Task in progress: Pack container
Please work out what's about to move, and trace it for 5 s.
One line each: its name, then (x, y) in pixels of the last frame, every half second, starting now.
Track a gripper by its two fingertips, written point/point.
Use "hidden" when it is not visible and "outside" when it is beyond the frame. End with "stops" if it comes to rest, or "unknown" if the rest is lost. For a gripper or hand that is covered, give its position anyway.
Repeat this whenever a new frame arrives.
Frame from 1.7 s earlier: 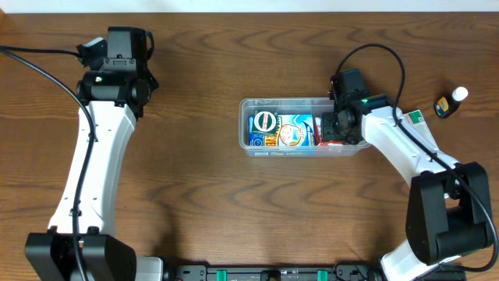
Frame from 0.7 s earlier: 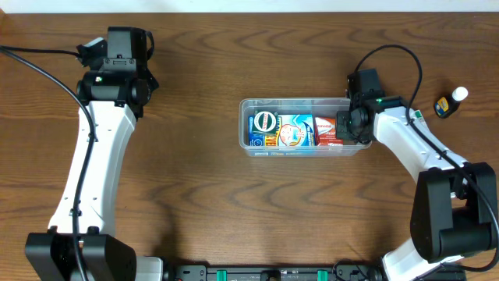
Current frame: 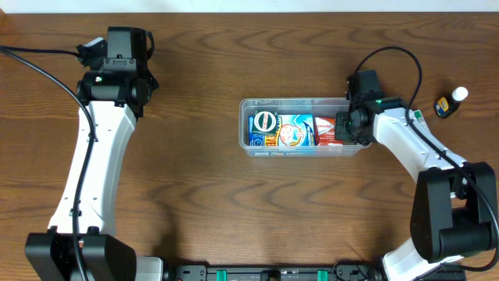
robot's right gripper: (346, 131)/(346, 131) (345, 132)/(345, 132) (340, 127)/(340, 127) (339, 132)/(339, 132) (337, 117)/(337, 117) (321, 128)/(321, 128) (320, 129)/(320, 129) (320, 123)/(321, 123) (389, 102)/(400, 103) (423, 125)/(464, 137) (405, 135)/(442, 137)

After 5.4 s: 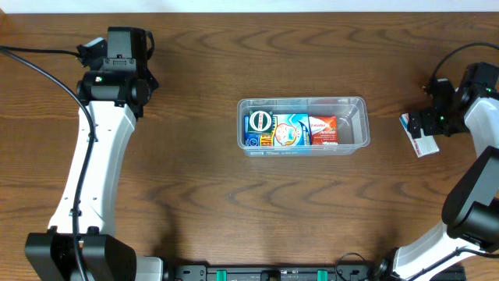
white and green medicine box: (420, 133) (420, 133) (416, 125) (405, 103) (348, 79) (299, 115) (286, 139) (286, 139) (286, 140) (285, 136) (286, 134)
robot's right gripper: (407, 127)/(443, 123) (396, 135)/(428, 131) (403, 133)/(415, 132) (394, 101)/(408, 99) (336, 72)/(348, 62) (291, 126)/(296, 103) (288, 131)/(292, 108) (289, 137)/(295, 113) (290, 142)/(295, 118) (288, 148)/(291, 125) (288, 146)/(291, 128)

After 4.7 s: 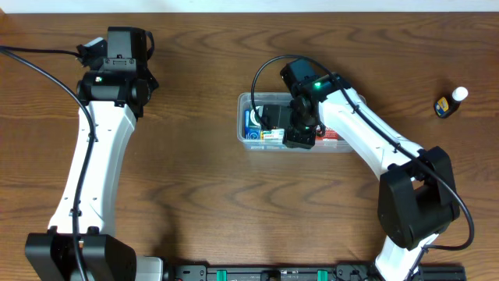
robot's right gripper: (288, 145)/(290, 128) (289, 154)/(293, 133) (281, 133)/(286, 115) (282, 123)/(282, 123) (284, 137)/(284, 137) (283, 140)/(283, 140) (284, 139)/(284, 139) (286, 140)/(286, 140) (286, 140)/(286, 140) (283, 134)/(283, 134) (280, 122)/(280, 122)

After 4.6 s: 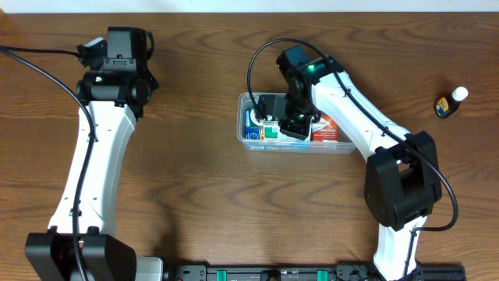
robot's right gripper: (283, 132)/(283, 132) (279, 121)/(279, 121) (272, 123)/(272, 123) (263, 119)/(263, 119) (249, 126)/(249, 126) (247, 131)/(247, 131) (257, 124)/(257, 124) (263, 122)/(263, 122) (268, 122)/(268, 122) (287, 107)/(287, 107) (379, 88)/(405, 89)

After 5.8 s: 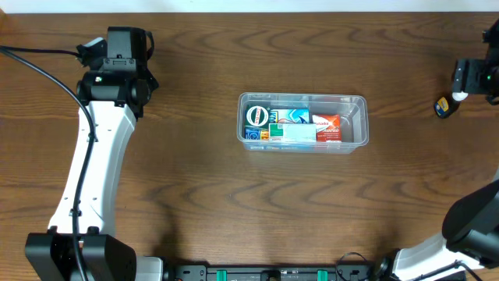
small dark bottle with white cap: (450, 103) (450, 103) (450, 103) (450, 103) (450, 103) (450, 103) (450, 102) (445, 98) (422, 73) (377, 84) (354, 101)
robot's right gripper: (453, 76)/(493, 79) (436, 85)/(467, 85) (448, 91)/(473, 93) (448, 91)/(469, 92) (444, 96)/(462, 97) (446, 94)/(460, 95) (448, 93)/(457, 94) (448, 90)/(456, 91) (421, 61)/(430, 61) (375, 74)/(384, 73) (352, 89)/(361, 89)

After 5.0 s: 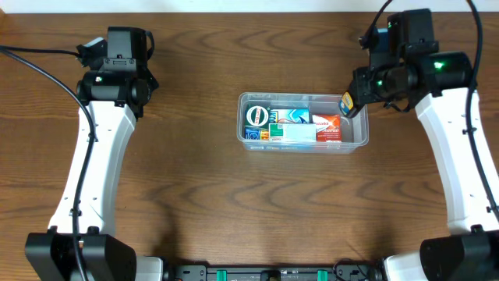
small dark bottle with white cap: (354, 101) (356, 113) (356, 120) (353, 122) stops
robot's right gripper: (352, 89)/(361, 89) (354, 103)/(362, 103) (352, 107)/(359, 107) (351, 108)/(359, 108) (347, 111)/(354, 112) (344, 110)/(351, 110) (339, 110)/(355, 112) (356, 87)/(375, 89) (419, 143)/(450, 144) (457, 248)/outside outside

